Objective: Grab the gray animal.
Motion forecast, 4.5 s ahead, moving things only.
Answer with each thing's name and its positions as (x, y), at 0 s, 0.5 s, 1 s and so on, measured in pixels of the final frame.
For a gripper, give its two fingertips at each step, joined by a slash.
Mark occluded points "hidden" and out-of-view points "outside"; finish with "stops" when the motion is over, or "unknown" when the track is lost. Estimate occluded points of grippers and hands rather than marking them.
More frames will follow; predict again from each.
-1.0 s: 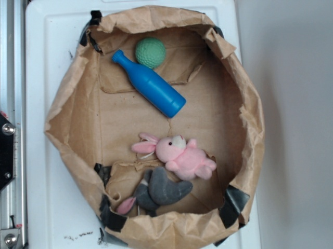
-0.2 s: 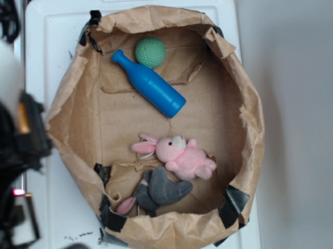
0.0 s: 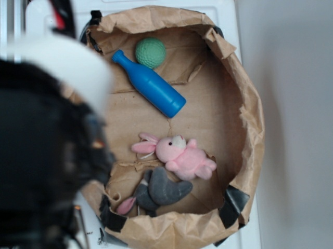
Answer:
black robot gripper: (65, 122)/(65, 174) (100, 102)/(100, 156) (108, 99)/(108, 153) (139, 114)/(139, 166) (126, 158)/(125, 205) (142, 163)/(140, 209) (145, 162)/(148, 209) (140, 168)/(155, 209) (147, 178)/(161, 210) (148, 181)/(153, 208)

